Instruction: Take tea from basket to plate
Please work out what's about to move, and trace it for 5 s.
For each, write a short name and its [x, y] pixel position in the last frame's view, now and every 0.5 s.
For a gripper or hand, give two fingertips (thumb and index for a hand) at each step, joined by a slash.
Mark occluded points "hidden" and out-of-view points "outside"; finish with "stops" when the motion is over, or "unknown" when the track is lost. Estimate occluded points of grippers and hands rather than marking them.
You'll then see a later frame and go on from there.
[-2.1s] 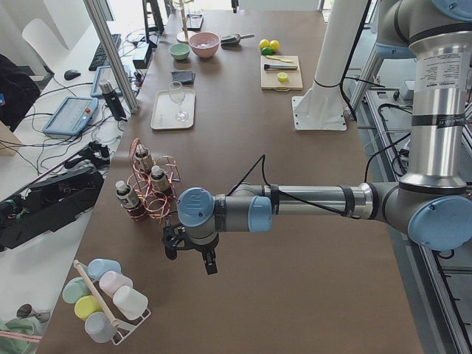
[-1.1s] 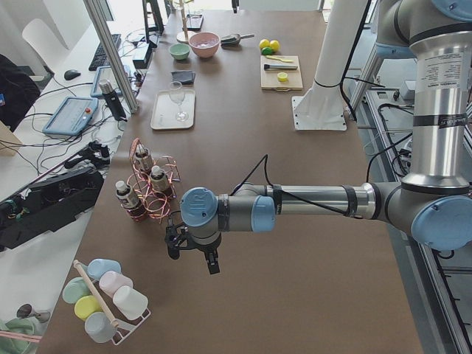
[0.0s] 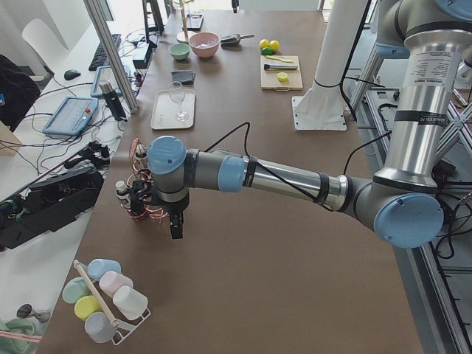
robot's left gripper: [182, 238]/[182, 211] [152, 224]/[162, 199] [128, 221]/[146, 198] [108, 195]/[132, 177] [109, 164]/[134, 153] [120, 150]/[146, 143] [128, 144]/[153, 142] [126, 151]/[152, 150] [121, 153]/[147, 153] [116, 149]/[140, 150] [118, 152]/[140, 152]

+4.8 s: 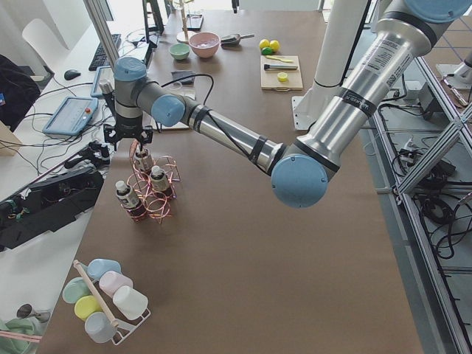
copper wire basket: [153, 187] [154, 183] [155, 179] [159, 171] [164, 161] [170, 152] [182, 140] [198, 127] [214, 114] [223, 108] [231, 104]
tea bottle with white cap: [145, 162] [144, 160] [142, 159] [144, 152] [149, 144] [153, 135] [166, 124] [183, 111] [200, 99] [208, 93] [214, 88]
tea bottle with white cap: [131, 201] [134, 198] [136, 195] [141, 188] [147, 180] [154, 171] [168, 158] [186, 144] [203, 130] [214, 121] [223, 115]
tea bottle with white cap: [162, 184] [162, 179] [162, 174] [166, 166] [172, 158] [178, 149] [190, 137] [206, 124] [222, 111] [231, 104] [237, 98]
robot's left gripper: [117, 151]/[140, 151] [123, 153]/[136, 153] [127, 147]/[133, 147] [133, 136]/[140, 136] [140, 121]/[147, 121] [149, 109]/[156, 108] [173, 92]/[179, 91] [187, 82]/[193, 81] [200, 78]/[206, 77] [215, 68]/[220, 67] [224, 61]/[229, 59]

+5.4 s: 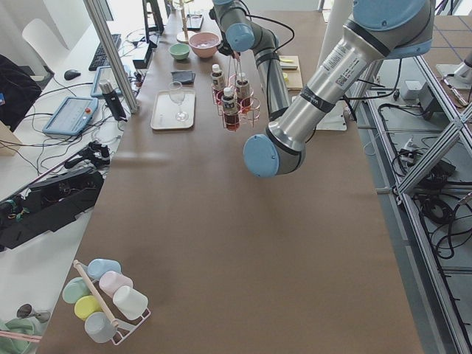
copper wire basket: [237, 100] [242, 98] [247, 97] [248, 97] [248, 100] stops
tea bottle with white cap: [219, 83] [225, 82] [231, 81] [234, 82] [235, 84] [235, 86] stops
tea bottle with white cap: [230, 109] [234, 108] [238, 107] [239, 108] stops
tea bottle with white cap: [243, 93] [248, 92] [253, 92] [255, 93] stops
robot's left gripper: [232, 58]/[237, 55] [237, 59]/[242, 56] [245, 59]/[250, 57] [244, 62]/[248, 60] [243, 63]/[248, 61] [245, 64]/[249, 62] [245, 67]/[249, 66] stops
robot's right gripper: [234, 11]/[236, 4] [234, 11]/[236, 4] [234, 11]/[236, 4] [233, 11]/[235, 4] [233, 12]/[235, 5] [233, 12]/[234, 5] [232, 12]/[233, 4] [230, 11]/[231, 3] [230, 11]/[231, 3] [229, 11]/[229, 3] [221, 18]/[223, 12]

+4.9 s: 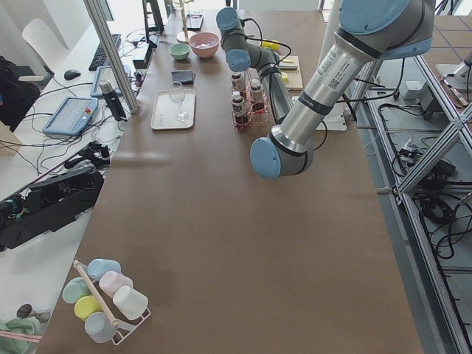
tea bottle with white cap: [238, 86] [238, 86] [238, 86] [239, 86] [239, 85] [239, 84] [239, 82] [237, 75] [230, 66] [221, 56] [207, 58]
person's hand: outside outside outside [1, 110]/[4, 115] [4, 113]/[7, 118] [6, 116]/[11, 121] [8, 118]/[13, 124] stops
robot's right gripper: [223, 16]/[224, 9] [219, 22]/[222, 16] [225, 36]/[226, 30] [222, 54]/[227, 48] [221, 67]/[228, 58] [232, 81]/[237, 73] [233, 74]/[237, 68] [231, 67]/[235, 62] [223, 55]/[228, 50] [212, 41]/[217, 37] [192, 39]/[197, 35]

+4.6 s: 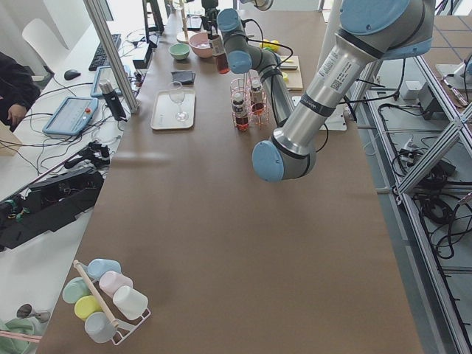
copper wire basket: [249, 102] [247, 101] [243, 99] [228, 98] [215, 108] [204, 126] [188, 143] [168, 159] [157, 172] [154, 182] [152, 186]
tea bottle with white cap: [219, 54] [202, 59] [187, 64] [181, 70] hidden hidden hidden [175, 86] stops
tea bottle with white cap: [240, 111] [238, 111] [234, 111] [218, 110] [205, 122] [194, 144] [178, 163] [156, 180] [142, 192] [134, 200] [130, 203]
tea bottle with white cap: [257, 97] [255, 96] [251, 95] [236, 94] [223, 104] [212, 122] [197, 139] [177, 154] [166, 167] [161, 178] [159, 182]
robot's left gripper: [244, 68]/[248, 67] [243, 68]/[247, 67] [233, 62]/[238, 61] [214, 59]/[219, 58] [197, 81]/[202, 80] [185, 98]/[191, 97] [171, 112]/[178, 110] [148, 125]/[155, 124] [129, 133]/[135, 133] [123, 148]/[130, 148] [122, 152]/[129, 152]
robot's right gripper: [209, 39]/[214, 35] [186, 42]/[190, 39] [175, 53]/[179, 49] [169, 60]/[172, 56] [166, 69]/[170, 64] [165, 74]/[169, 70] [164, 73]/[170, 67] [165, 52]/[171, 47] [205, 28]/[207, 22] [221, 10]/[223, 3] [233, 5]/outside

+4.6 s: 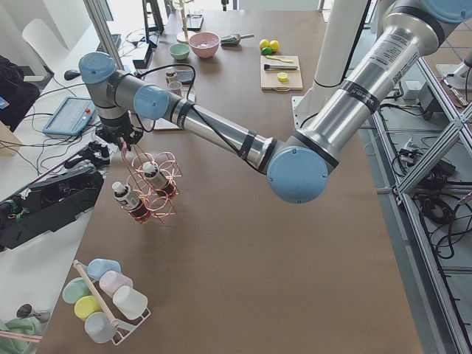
robot's left gripper: [123, 150]/[129, 150] [122, 153]/[129, 153] [123, 155]/[130, 156] [126, 159]/[133, 159] [128, 160]/[134, 160] [123, 159]/[139, 160] [116, 151]/[142, 154] [130, 150]/[159, 148] [144, 176]/[169, 161] [173, 228]/[186, 203] [209, 269]/[213, 240]
robot's right gripper: [225, 8]/[227, 1] [234, 4]/outside [234, 4]/outside [235, 2]/outside stops

